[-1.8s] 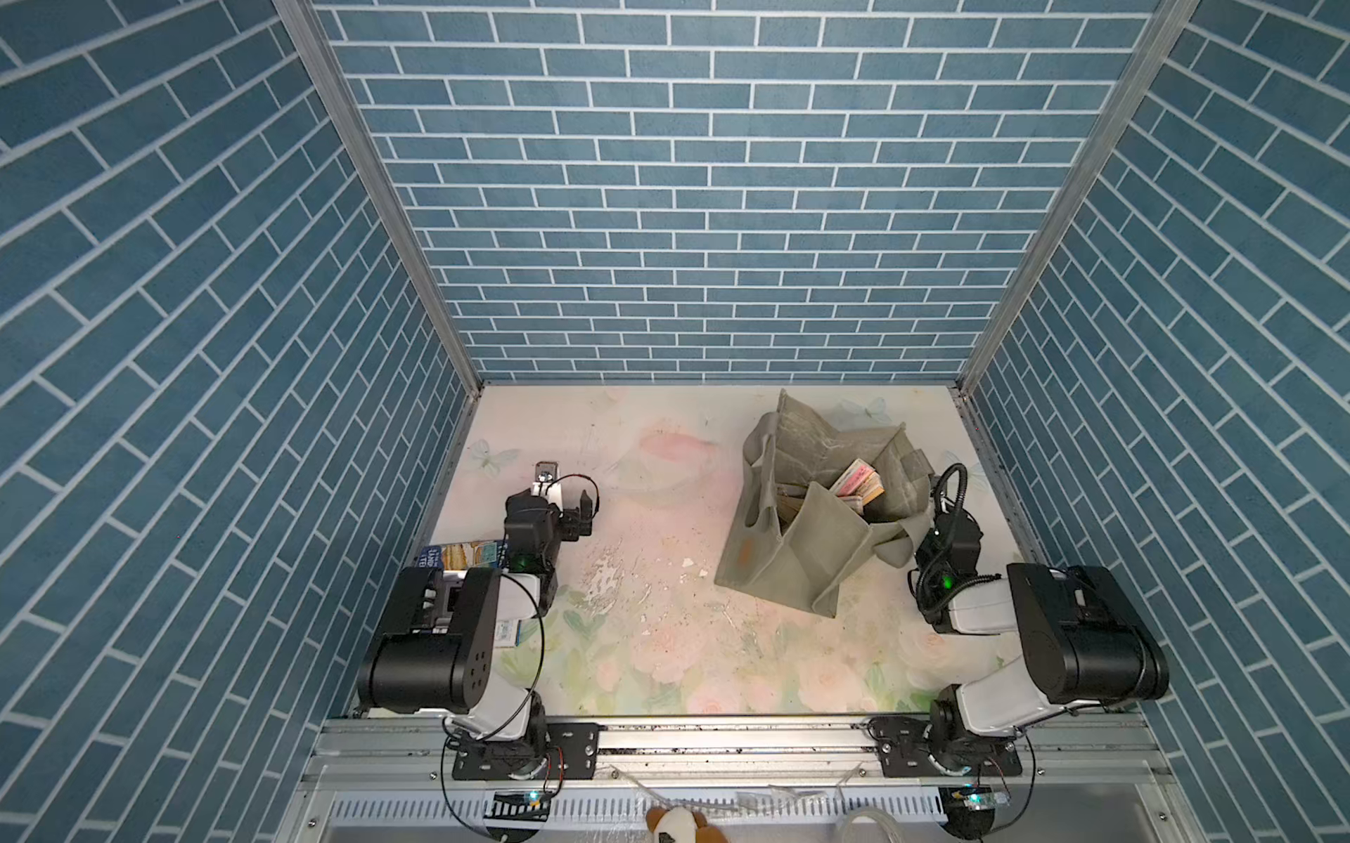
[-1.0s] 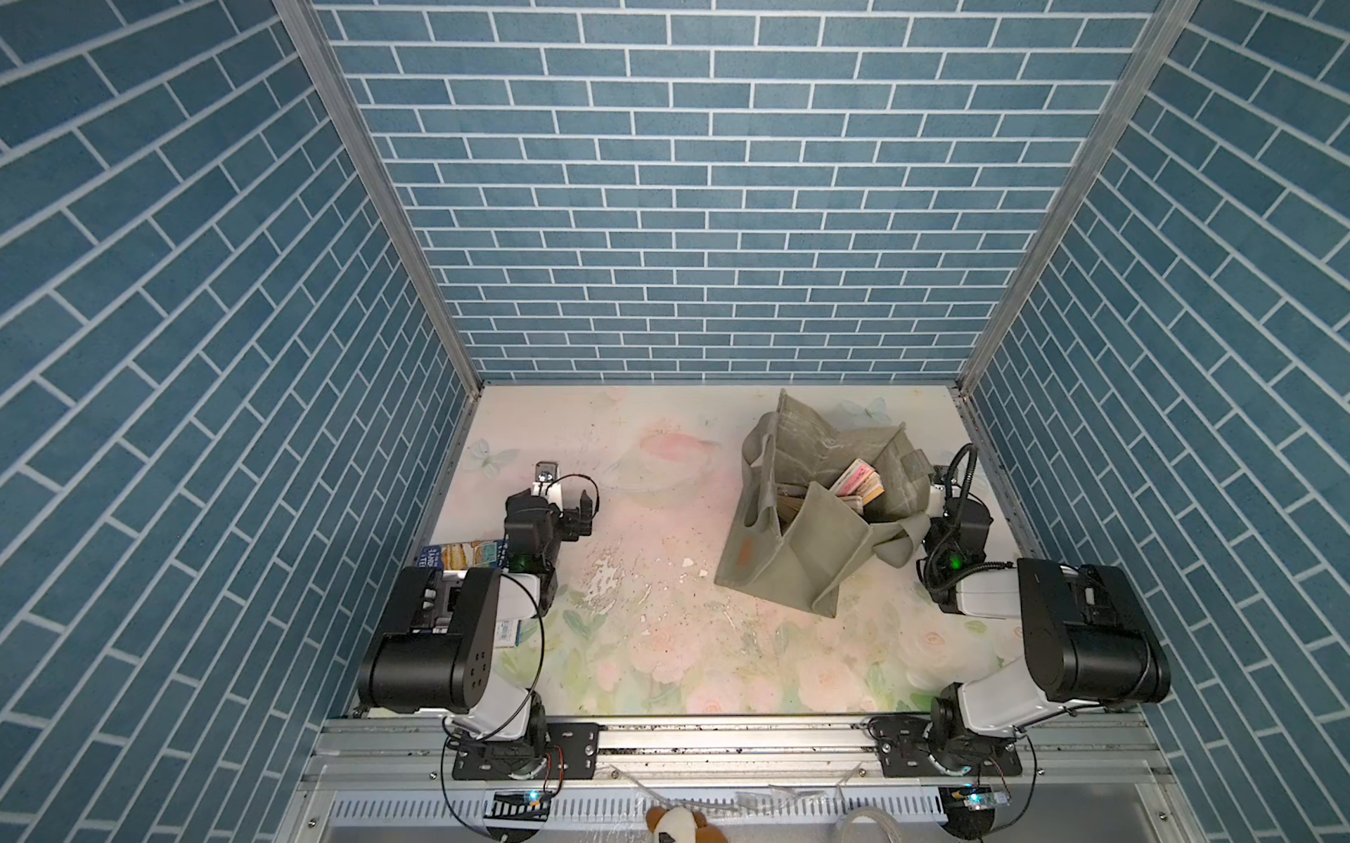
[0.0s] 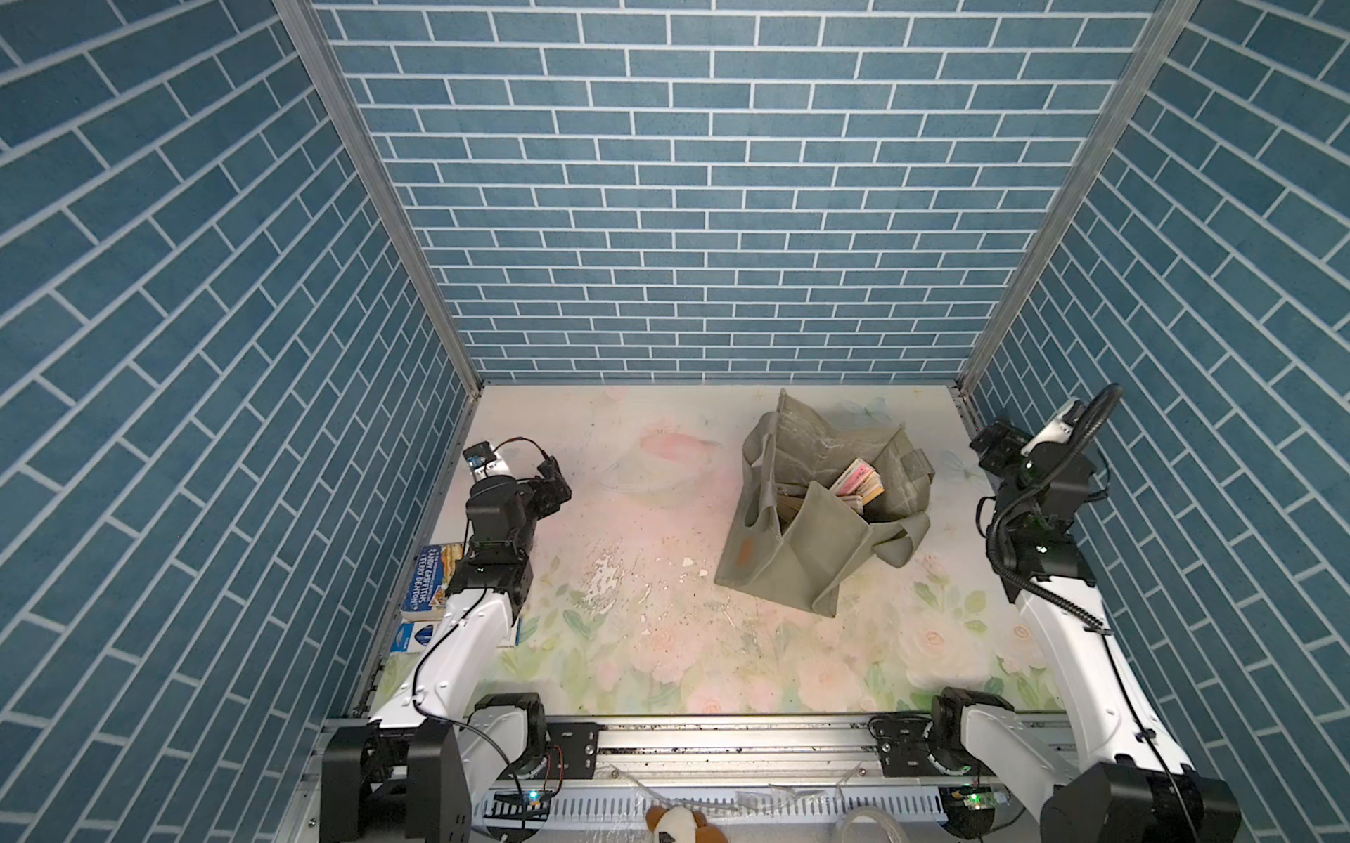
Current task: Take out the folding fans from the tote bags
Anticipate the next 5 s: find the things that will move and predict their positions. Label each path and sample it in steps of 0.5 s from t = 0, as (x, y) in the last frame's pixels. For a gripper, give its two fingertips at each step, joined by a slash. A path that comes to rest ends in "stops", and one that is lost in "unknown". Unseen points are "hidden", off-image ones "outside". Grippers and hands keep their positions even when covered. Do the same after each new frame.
olive green tote bag: (821, 504) (821, 504) (820, 504) (819, 506) (801, 511) (716, 526) (631, 541) (611, 545) stops
beige folding fan: (863, 491) (863, 491) (863, 491) (863, 491) (843, 497) (747, 526) (650, 555) (621, 561) (608, 562) stops
pink folding fan: (848, 483) (848, 483) (848, 483) (848, 483) (831, 488) (745, 517) (658, 546) (637, 554) (632, 556) (629, 552) (634, 545)
robot's left gripper: (510, 481)/(553, 461) (640, 428)/(675, 426) (736, 454)/(774, 460) (750, 449)/(793, 459) (765, 452)/(766, 452) (664, 369)/(665, 369) (666, 481)/(666, 481) (635, 486)/(636, 487) (637, 486)/(638, 487) (637, 477)/(637, 477) (637, 468)/(638, 468)
robot's right gripper: (1007, 410)/(1066, 441) (952, 442)/(995, 463) (912, 493)/(941, 511) (908, 495)/(929, 509) (900, 493)/(910, 501) (799, 468)/(804, 470) (757, 523)/(763, 525) (754, 521)/(761, 522) (716, 544)/(721, 537) (676, 599)/(680, 590) (641, 577)/(645, 573)

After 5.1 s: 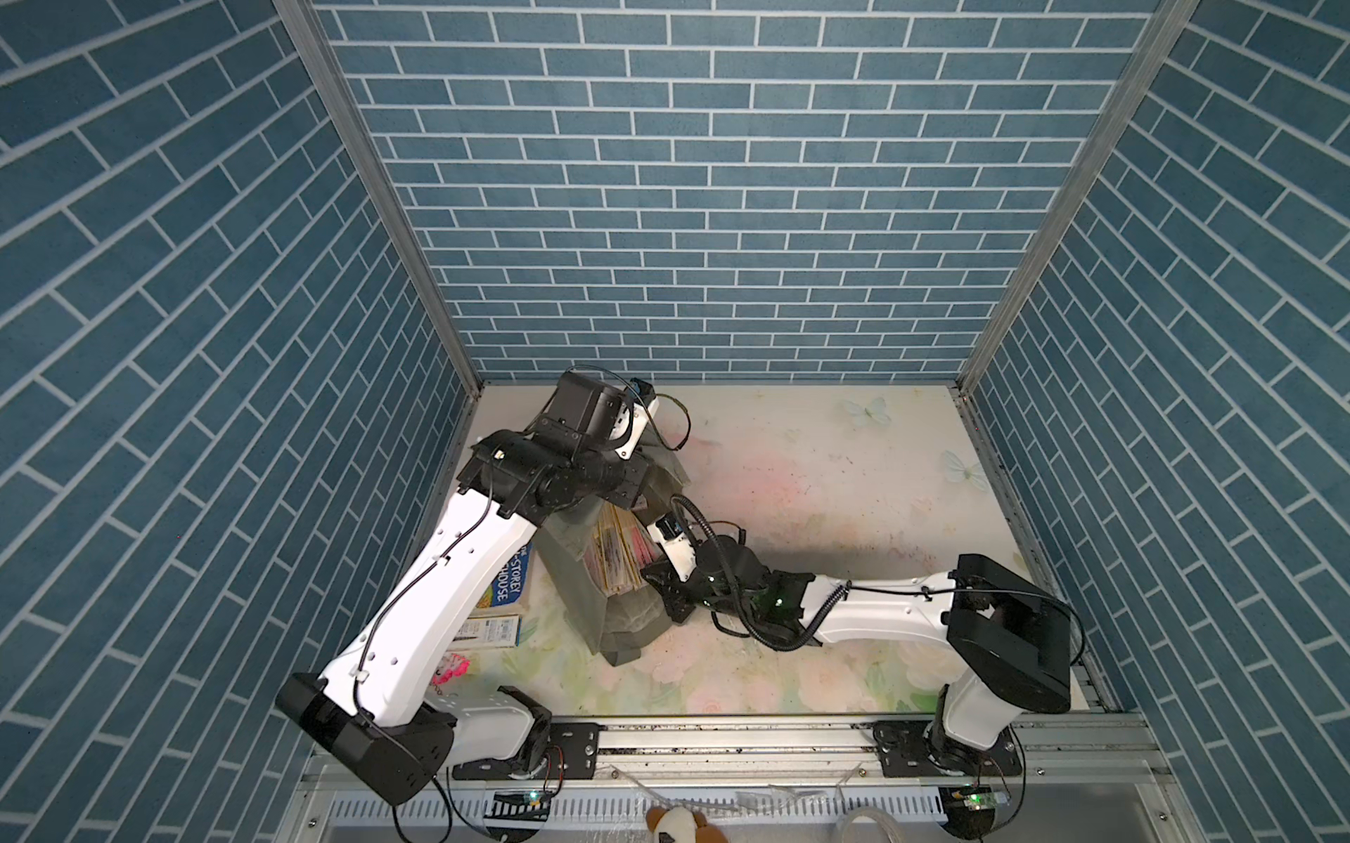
olive green tote bag: (607, 542) (611, 529) (608, 526) stops
robot's left gripper: (637, 468)/(638, 468) (635, 474)/(635, 474) (625, 481)/(635, 487) (599, 505)/(604, 507) (612, 491)/(613, 491) (622, 491)/(623, 492) stops
robot's right gripper: (644, 571)/(648, 567) (669, 542)/(675, 537) (644, 558)/(649, 554) (642, 550)/(646, 547) (646, 544)/(654, 539) (614, 570)/(620, 562) (613, 570)/(620, 562) (610, 548)/(626, 538) stops

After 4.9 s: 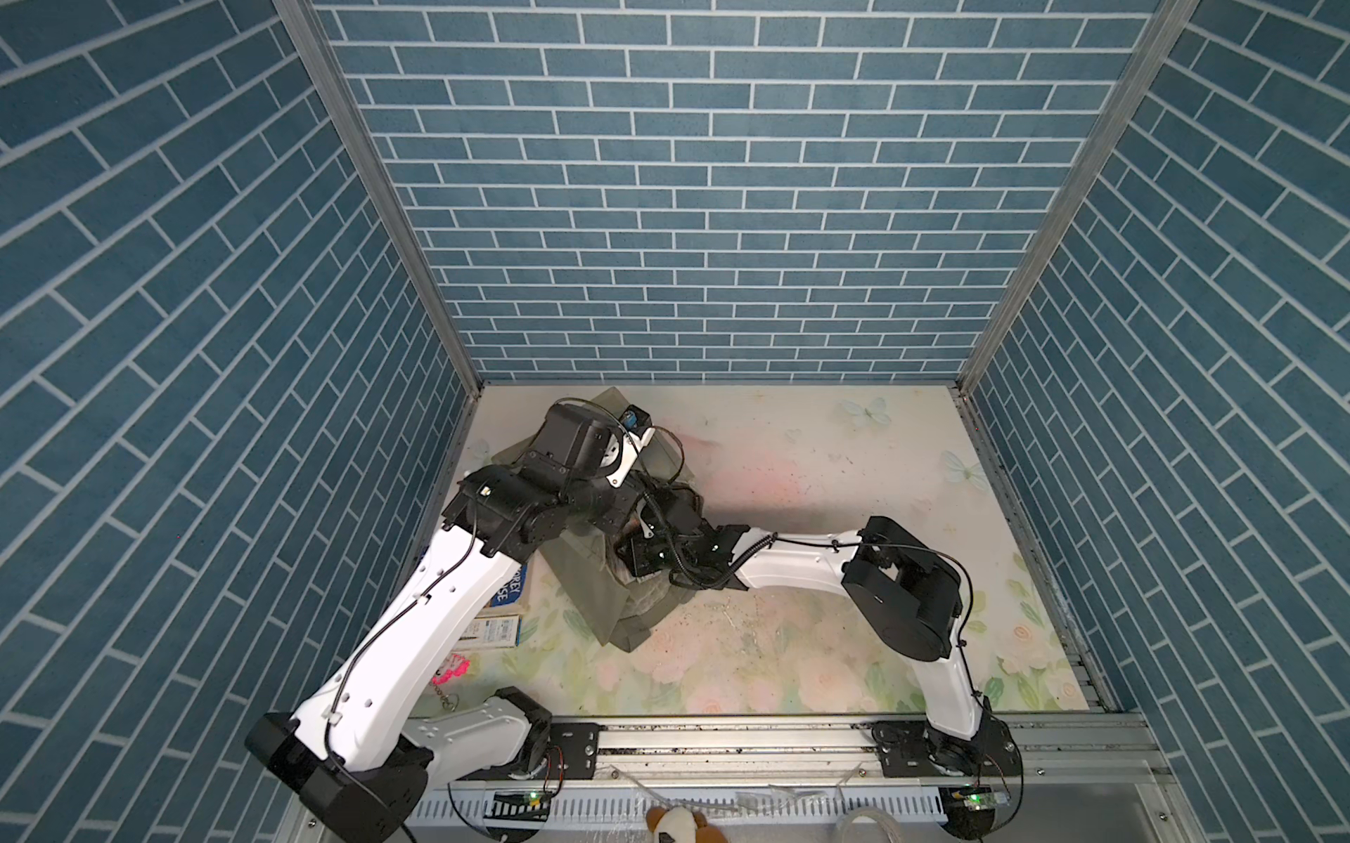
robot's right gripper: (617, 548)/(630, 544) (620, 551)/(627, 549) (609, 555)/(616, 552) (614, 550)/(622, 547) (609, 556)/(619, 553) (607, 556)/(618, 554) (603, 558)/(618, 557) (599, 552)/(605, 554) (610, 559)/(611, 559) (638, 577)/(640, 577) (634, 584)/(645, 586)

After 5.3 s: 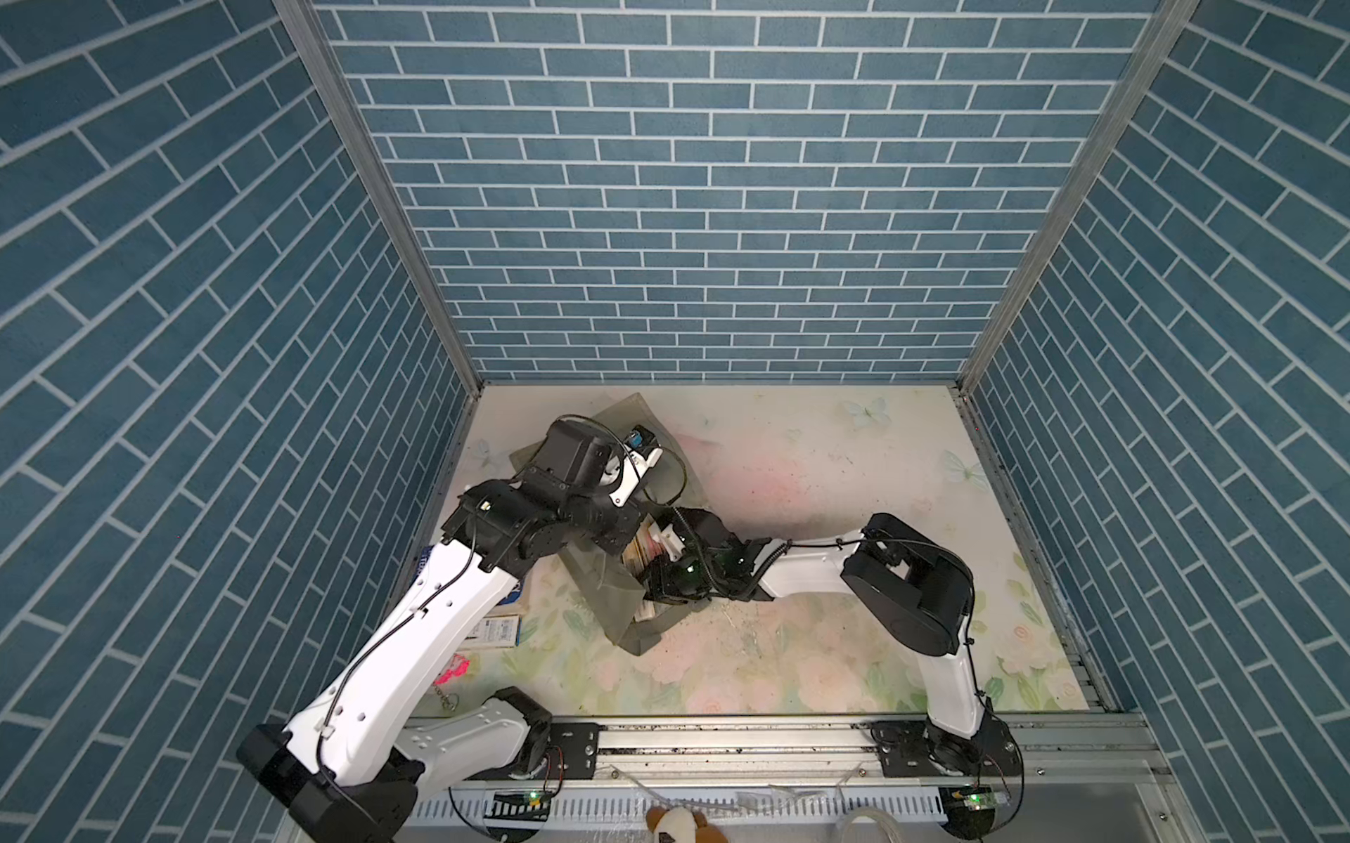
beige folding fan: (641, 558) (642, 558) (643, 558) (644, 558) (648, 559) (660, 563) (682, 575) (706, 589) (736, 583) (768, 474) (774, 360)
robot's right gripper: (630, 591)/(640, 593) (633, 595)/(639, 596) (640, 602)/(649, 604) (628, 601)/(635, 604) (632, 602)/(634, 603) (657, 615)/(660, 615) (701, 643)/(703, 642) (726, 665)/(728, 663) (748, 662)/(749, 658) (759, 536)/(762, 535) (758, 410)/(760, 411)

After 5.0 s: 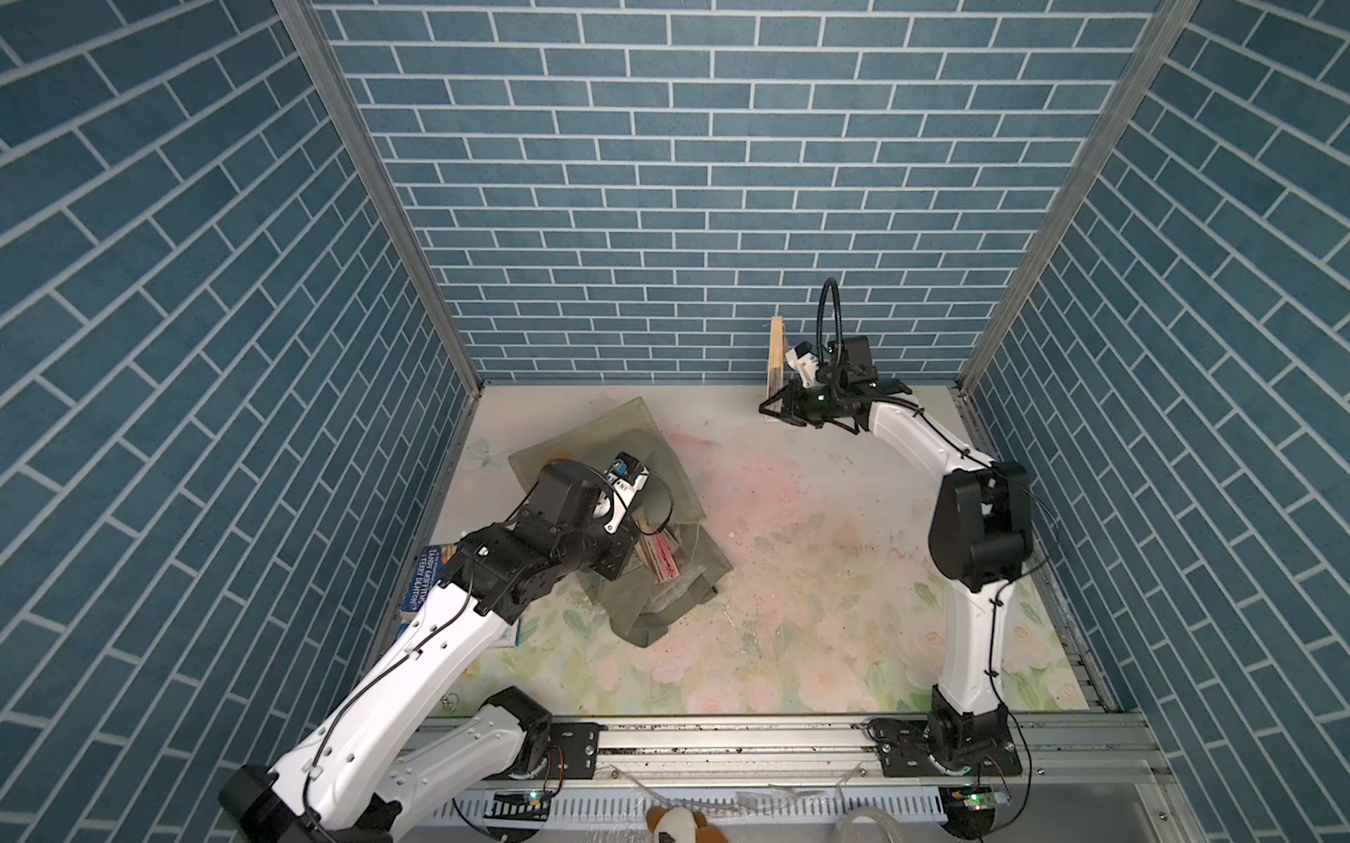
beige folding fan: (774, 360) (768, 394) (773, 406) (770, 409) stops
robot's right gripper: (758, 410)/(761, 411) (759, 435)/(761, 436) (761, 442)/(763, 443) (759, 443)/(762, 446) (765, 439)/(776, 445) (784, 456)/(797, 462) (777, 508)/(786, 510) (750, 591)/(756, 586) (685, 609)/(689, 600) (664, 597)/(668, 590) (648, 582)/(659, 571)

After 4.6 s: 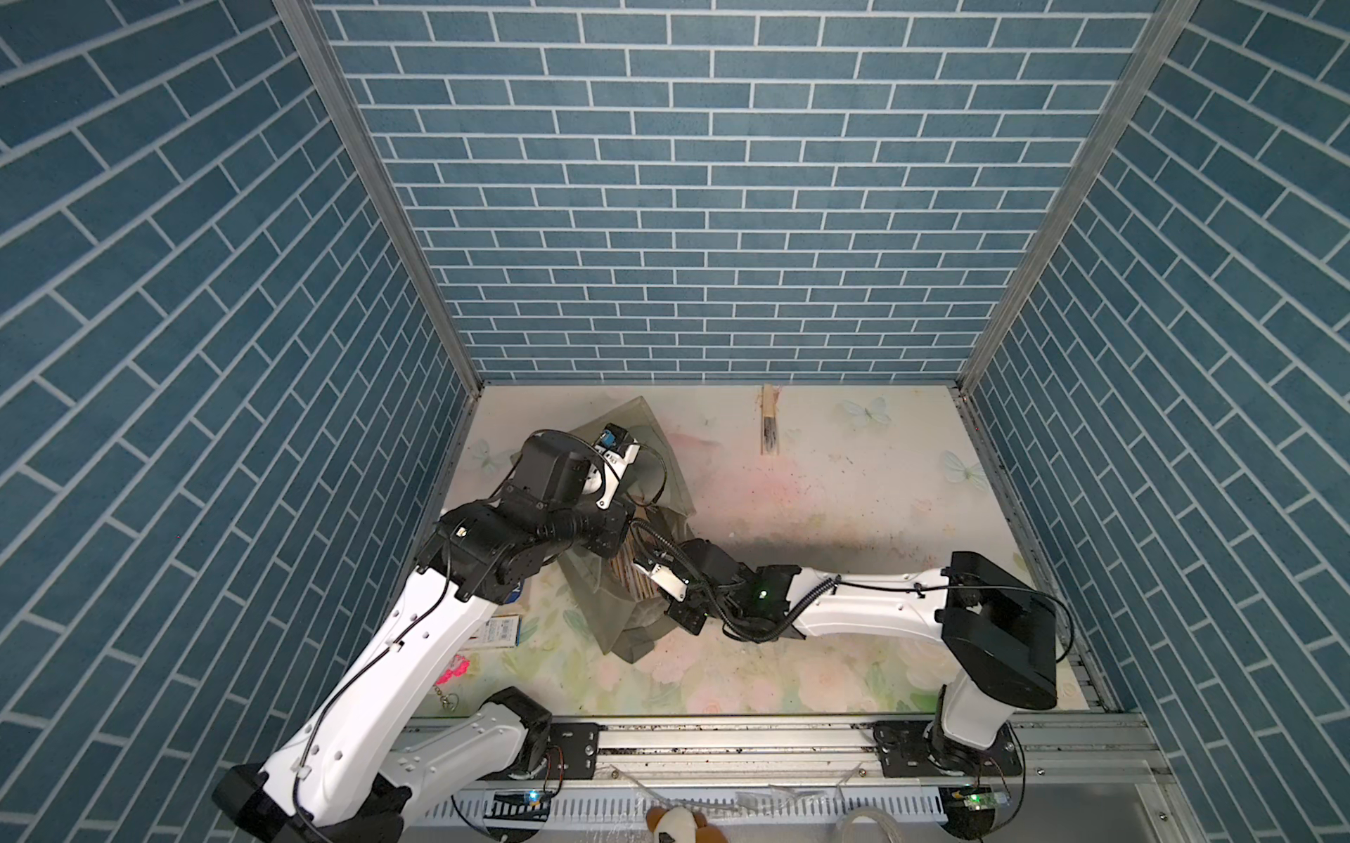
robot's right gripper: (660, 590)/(664, 583) (649, 582)/(662, 569) (651, 572)/(673, 556) (647, 568)/(670, 555) (641, 573)/(661, 564) (639, 584)/(658, 578) (642, 585)/(661, 581) (648, 587)/(667, 583) (637, 591)/(649, 590) stops

